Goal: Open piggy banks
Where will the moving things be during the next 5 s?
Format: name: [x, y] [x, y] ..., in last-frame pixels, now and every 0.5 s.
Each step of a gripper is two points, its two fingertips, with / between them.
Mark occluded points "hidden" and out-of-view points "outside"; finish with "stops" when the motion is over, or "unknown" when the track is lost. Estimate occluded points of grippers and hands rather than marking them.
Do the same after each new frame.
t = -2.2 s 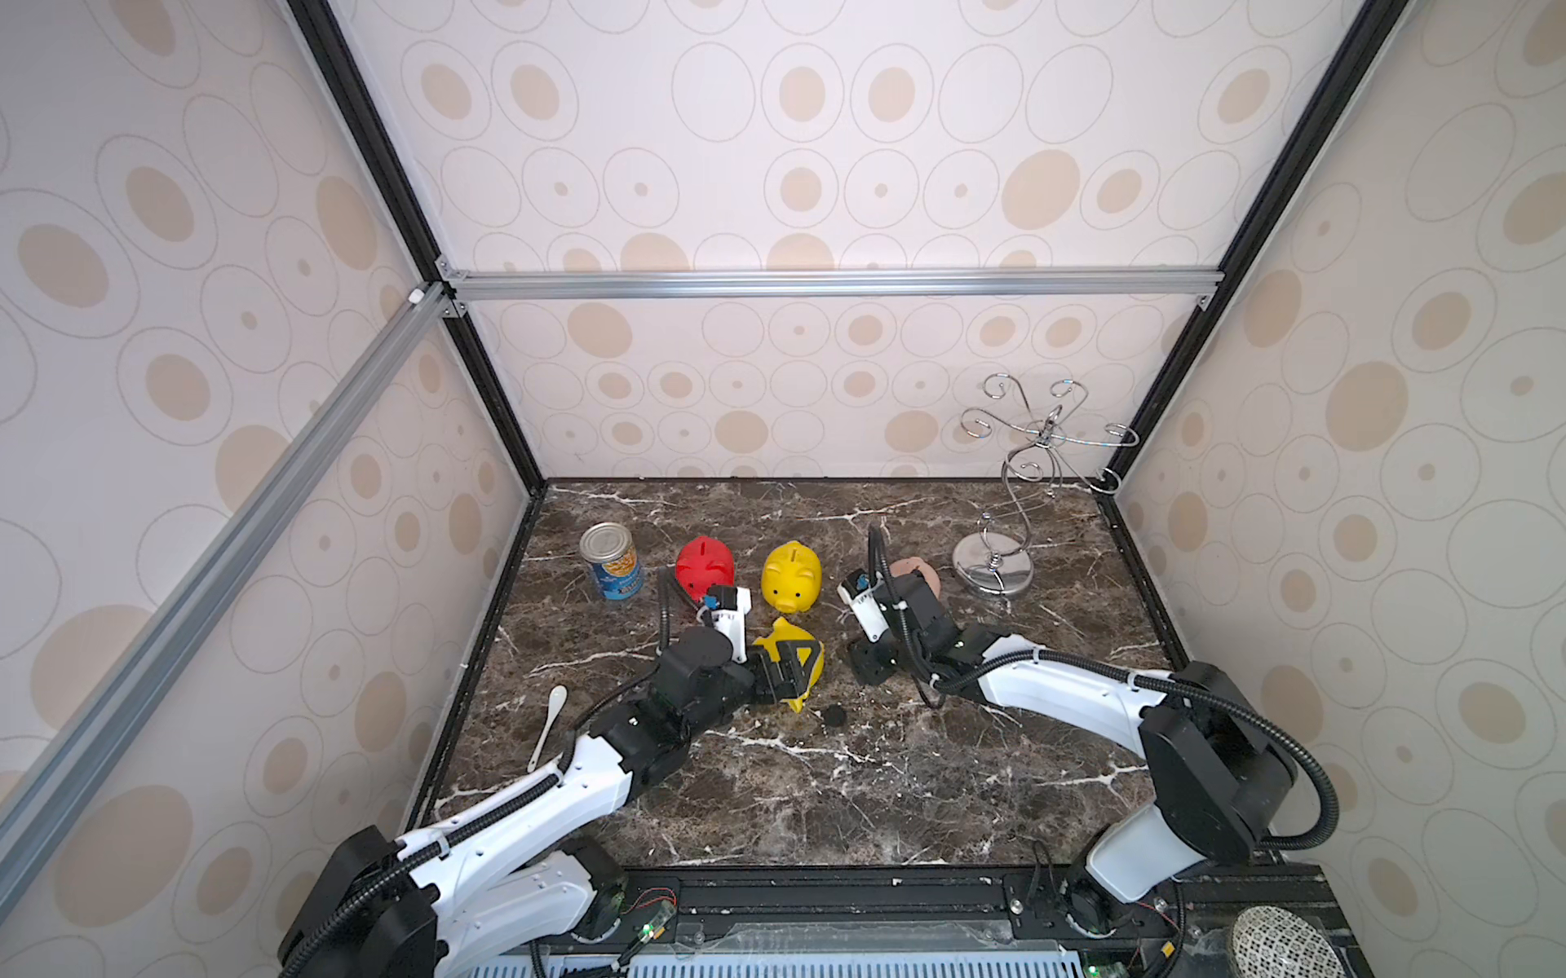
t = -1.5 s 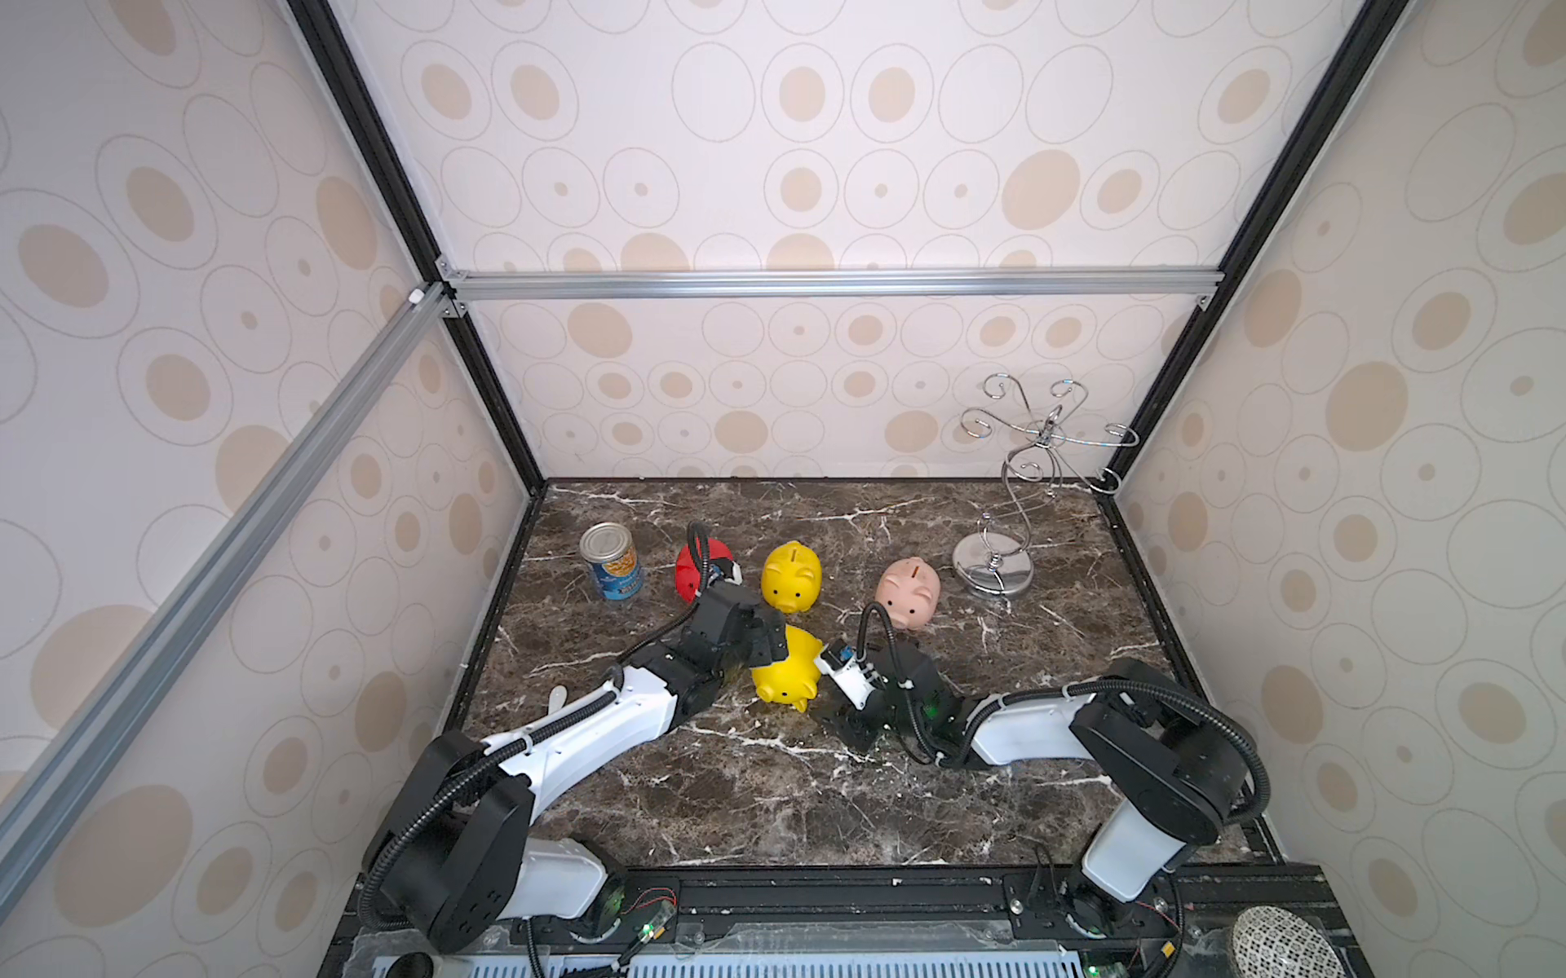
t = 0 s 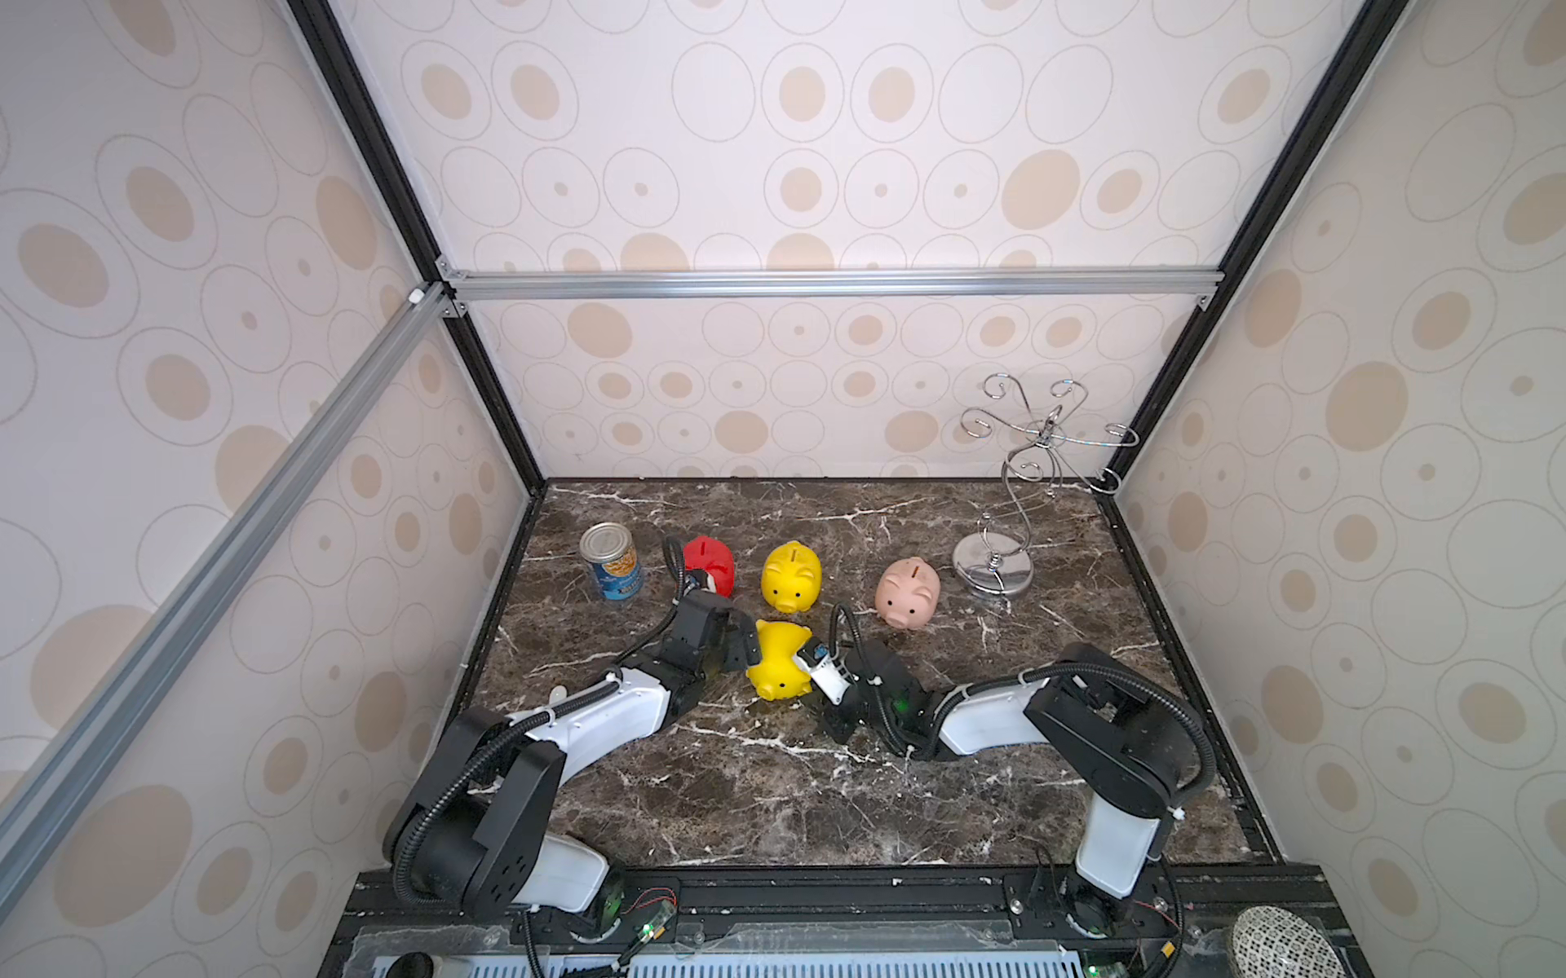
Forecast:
yellow piggy bank: [780, 660] [783, 668] [781, 666] [796, 659] [821, 648] [845, 617] [852, 590] stops
pink piggy bank: [908, 592] [908, 592] [908, 592] [908, 592] [908, 592] [914, 590] [918, 589] [916, 591] [914, 600] [904, 625] [889, 655]
robot's left gripper: [710, 641]/[757, 630] [704, 657]/[751, 645] [697, 677]/[744, 665] [713, 670]/[763, 663] [780, 660]/[830, 669] [823, 622]/[865, 632] [821, 603]/[866, 609] [788, 602]/[839, 605] [749, 620]/[803, 622] [756, 628]/[808, 632] [757, 639]/[808, 643]
robot's right gripper: [801, 700]/[806, 692] [810, 703]/[816, 694] [800, 689]/[806, 677] [804, 673]/[828, 641] [874, 640]/[912, 612] [902, 636]/[942, 612] [919, 594]/[966, 583] [904, 562]/[955, 559] [906, 561]/[952, 562] [890, 601]/[925, 597] [866, 627]/[903, 624]

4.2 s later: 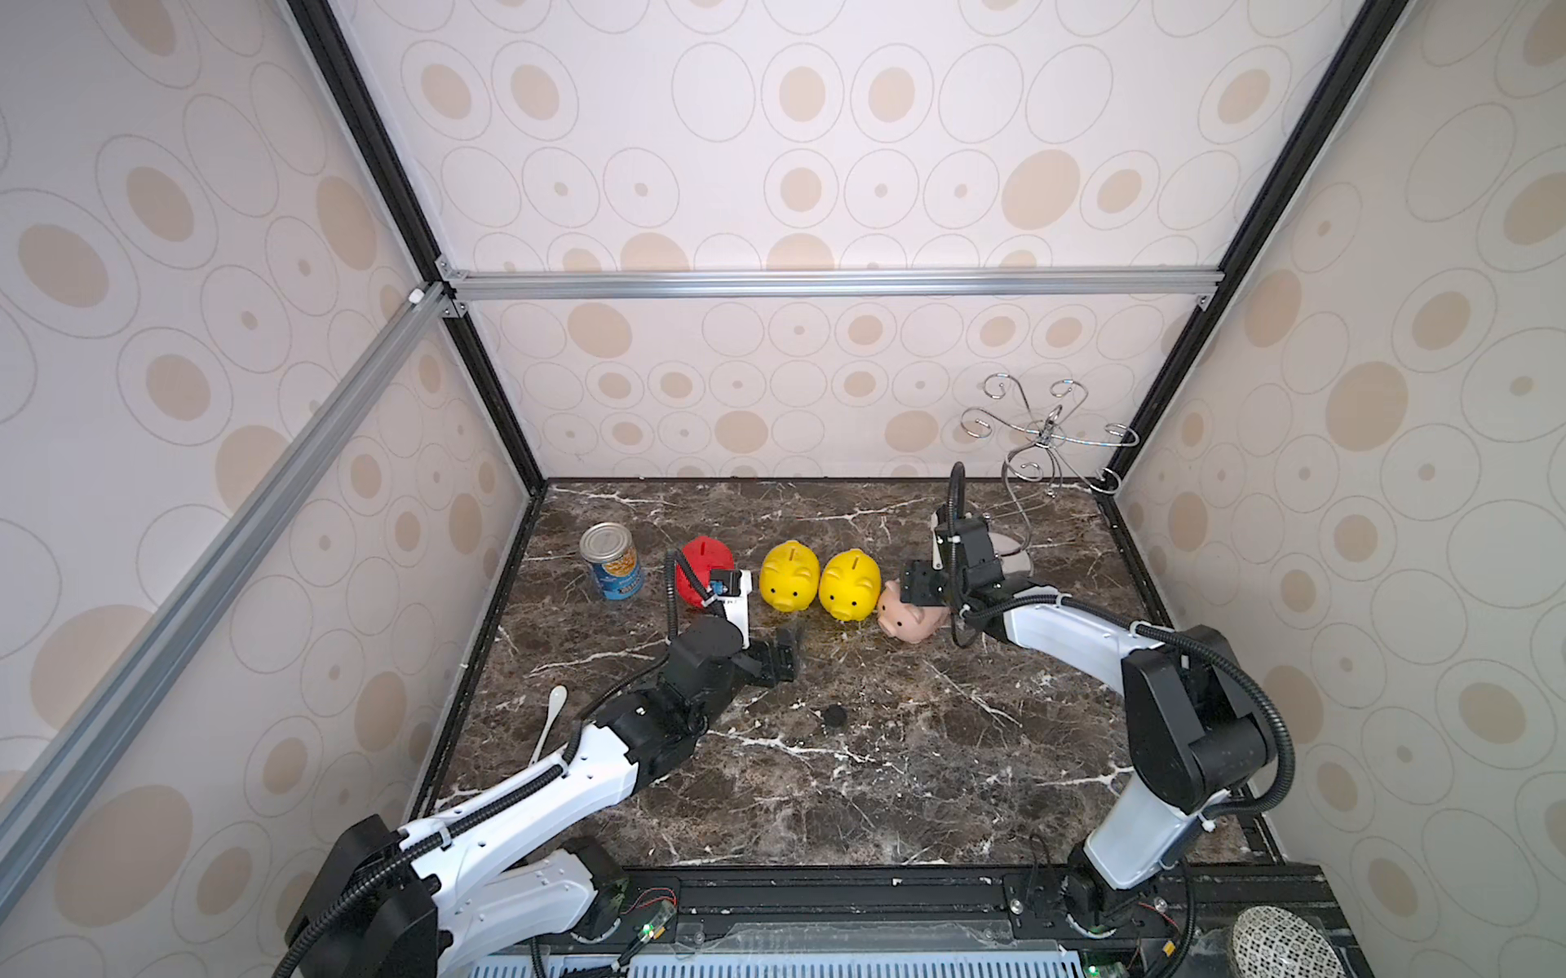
pink piggy bank: [913, 606] [898, 637] [883, 667] [876, 665] [810, 663] [786, 665] [783, 665] [783, 665] [780, 667] [770, 671] [765, 672]
robot's left gripper: [749, 621]/[802, 624] [758, 629]/[810, 633] [754, 645]/[807, 648] [747, 659]/[801, 662] [730, 653]/[785, 654] [686, 660]/[744, 648] [679, 667]/[737, 650] stops
robot's right gripper: [901, 575]/[945, 575] [872, 616]/[904, 611] [883, 617]/[926, 612] [864, 671]/[907, 666] [805, 677]/[841, 663] [788, 688]/[822, 672] [808, 669]/[819, 653] [800, 672]/[809, 654] [794, 676]/[801, 661] [791, 678]/[795, 670] [800, 695]/[808, 679]

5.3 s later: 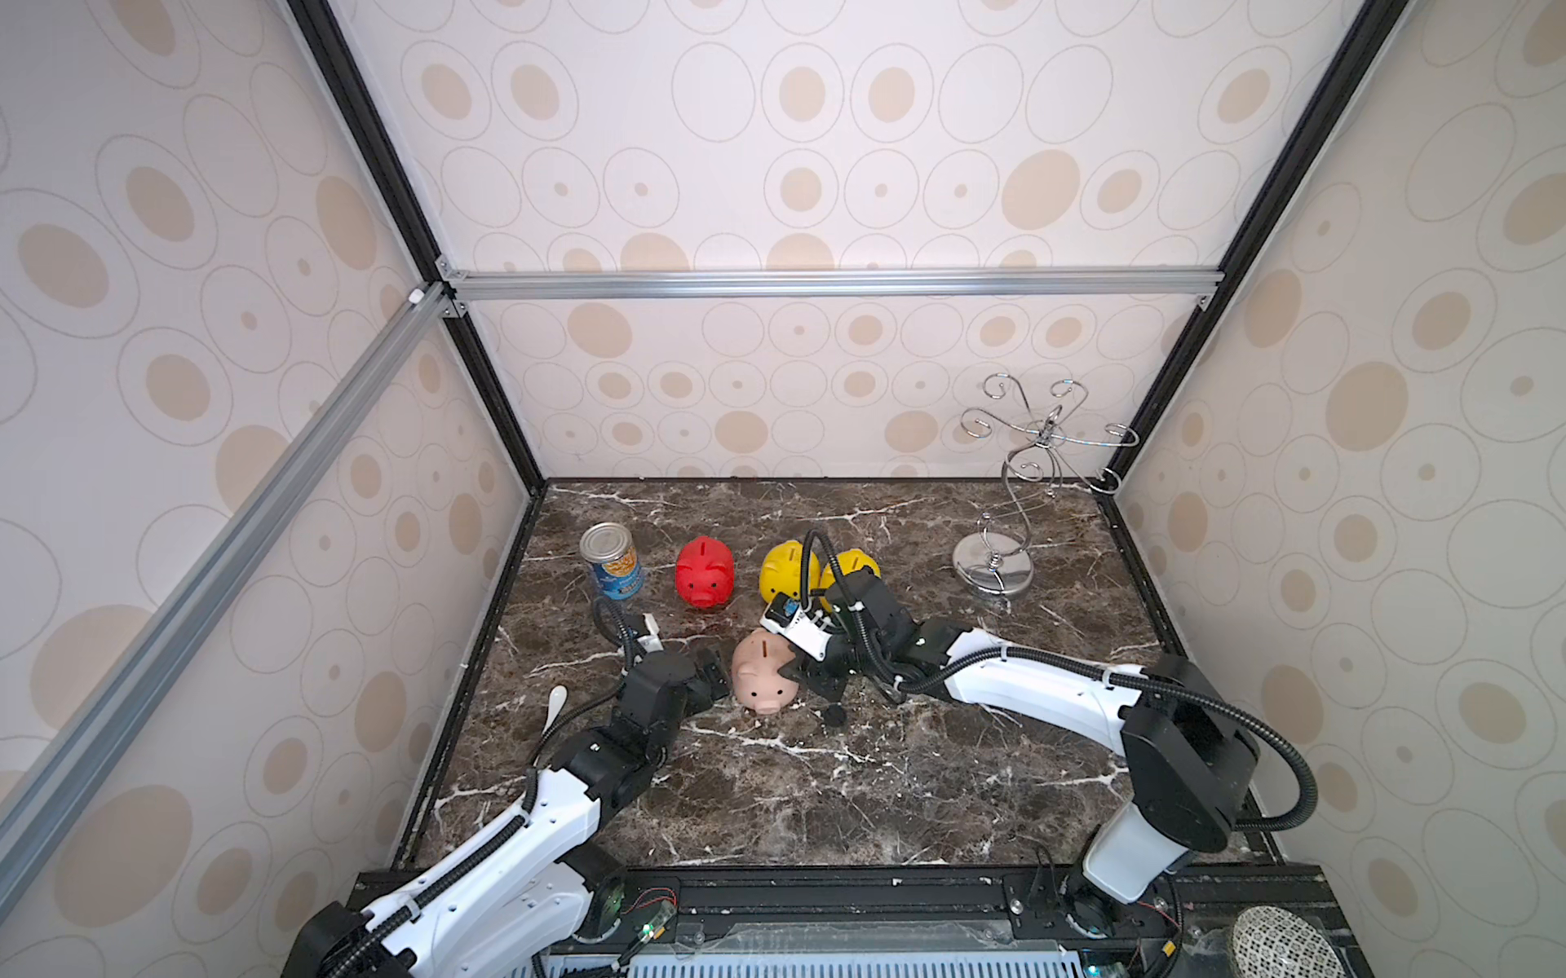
round black plug: hidden hidden hidden hidden [761, 704] [793, 692] hidden hidden hidden hidden hidden
robot's left gripper: [663, 675]/[717, 649] [661, 676]/[713, 649] [662, 674]/[714, 647] [671, 671]/[724, 647] [680, 663]/[734, 643] [700, 660]/[753, 645] [732, 649]/[779, 634] [723, 653]/[772, 638] [723, 662]/[774, 650] [737, 656]/[787, 648] [747, 654]/[796, 649]
robot's right gripper: [780, 672]/[789, 651] [777, 677]/[782, 665] [779, 676]/[781, 670] [806, 694]/[811, 686] [797, 641]/[809, 626] [819, 647]/[836, 634] [795, 677]/[807, 669] [800, 680]/[814, 671] [803, 681]/[817, 673] [827, 685]/[837, 684] [815, 692]/[826, 692]

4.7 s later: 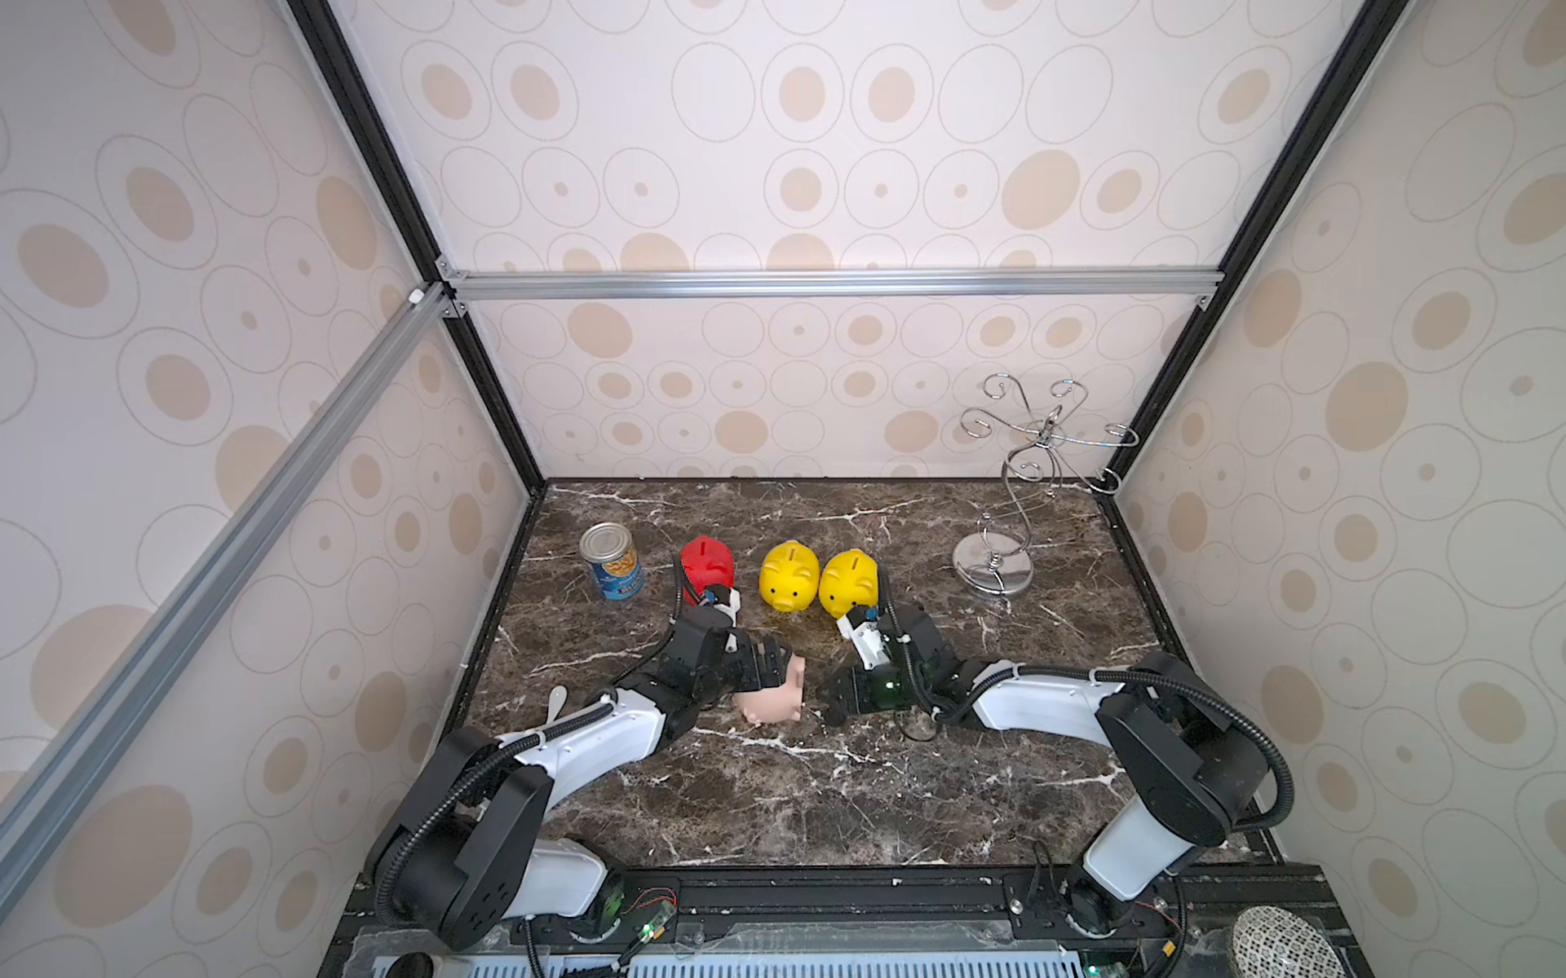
robot's right gripper: [817, 693]/[828, 692] [816, 695]/[827, 695] [818, 698]/[824, 698] [798, 693]/[804, 694] [793, 694]/[797, 695] [791, 695]/[795, 696] [785, 693]/[785, 693] stops

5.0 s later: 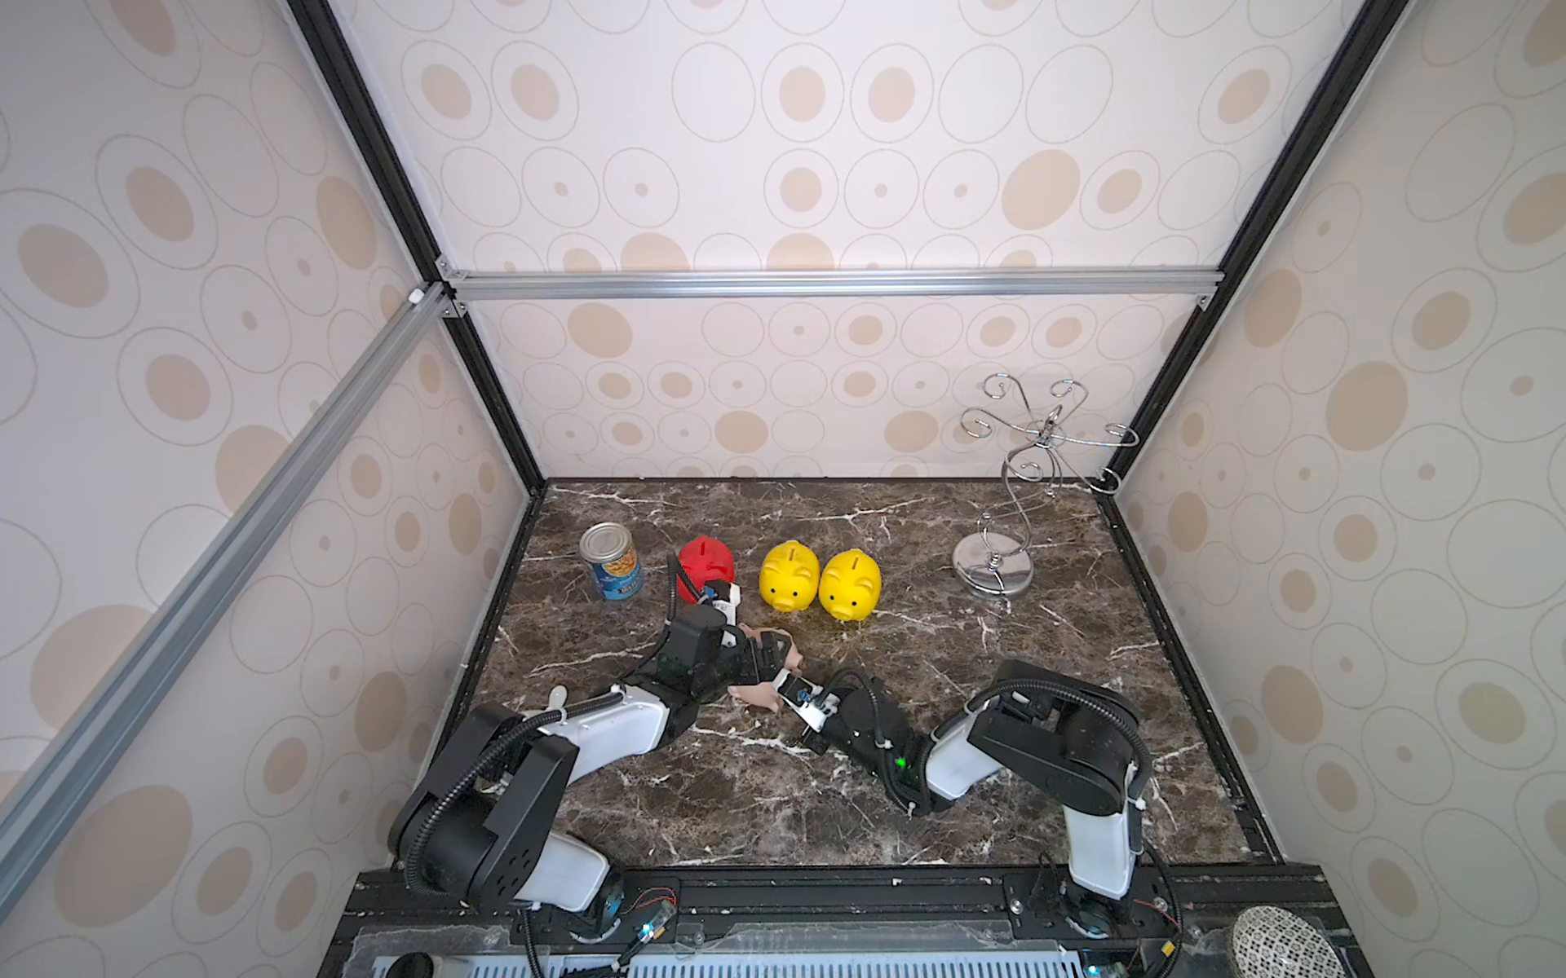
robot's right gripper: [782, 687]/[782, 687] [791, 690]/[791, 690] [811, 696]/[819, 686] [796, 695]/[802, 694] [792, 691]/[795, 692] [788, 686]/[791, 688] [782, 684]/[782, 684] [784, 682]/[784, 682] [783, 681]/[783, 681] [777, 681]/[777, 681] [771, 689]/[771, 689]

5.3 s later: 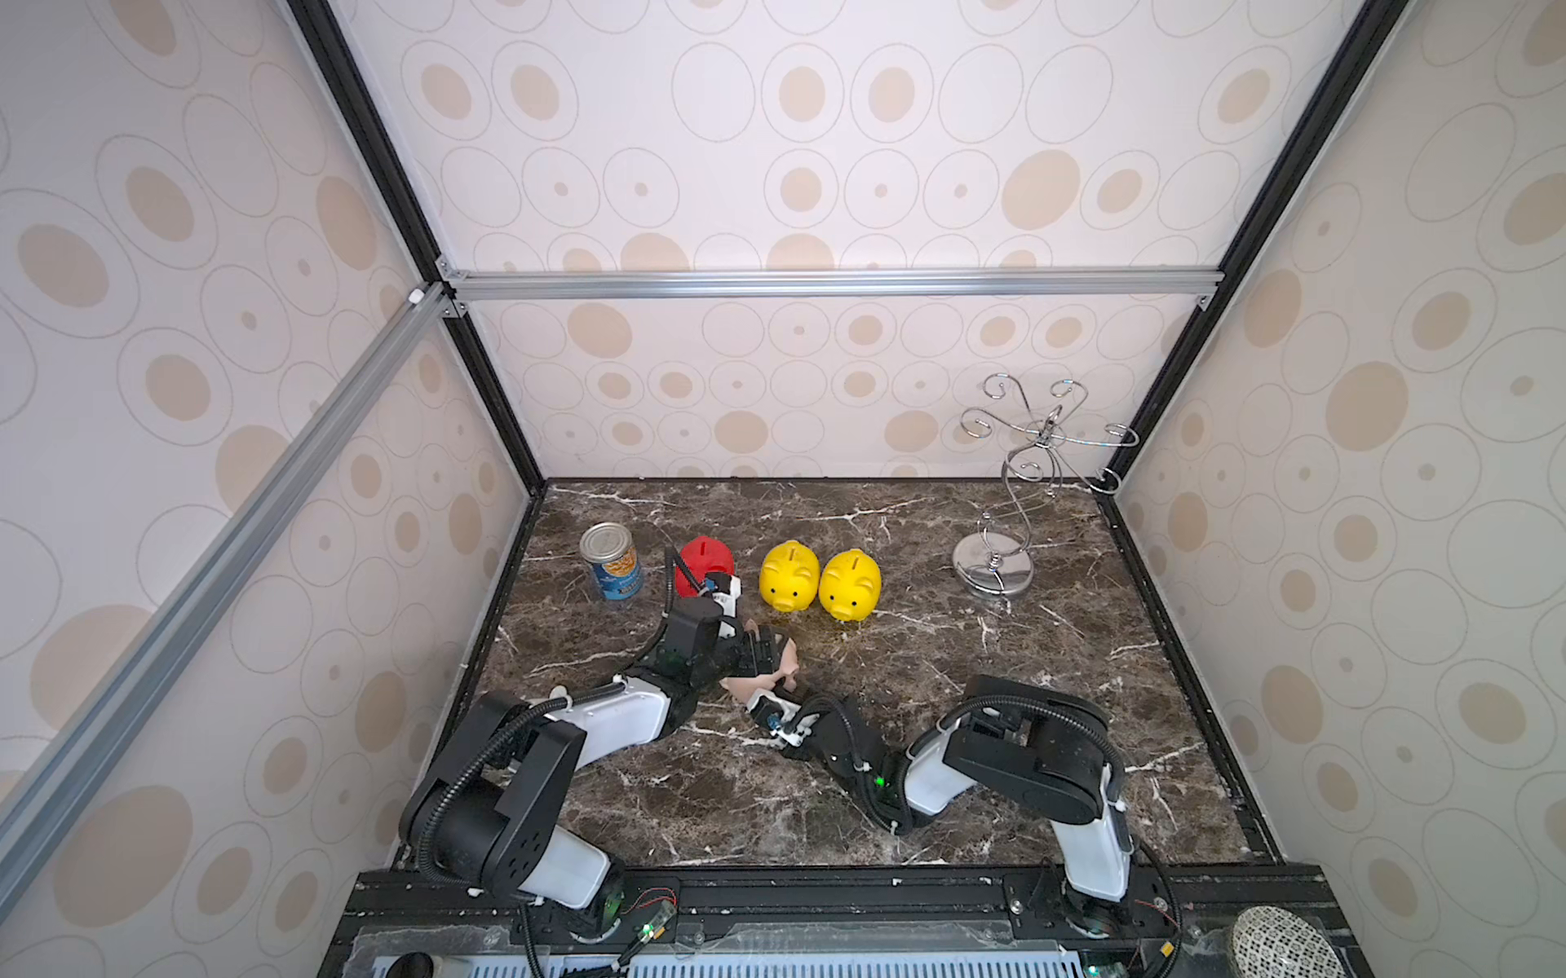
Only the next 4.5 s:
round black plug: hidden hidden hidden [807, 715] [837, 721] hidden hidden [871, 743] stops
robot's left gripper: [747, 641]/[790, 638] [747, 642]/[790, 638] [756, 644]/[799, 641] [761, 638]/[803, 635] [752, 645]/[796, 642] [739, 646]/[785, 641] [711, 647]/[762, 636] [666, 646]/[718, 623] [683, 654]/[734, 634] [717, 642]/[766, 631]
robot's right gripper: [772, 689]/[772, 689] [771, 689]/[771, 689] [782, 695]/[782, 695] [792, 712]/[792, 712] [853, 674]/[853, 674] [875, 738]/[877, 737] [834, 726]/[860, 709] [779, 711]/[812, 687] [841, 663]/[871, 652] [827, 677]/[851, 667]

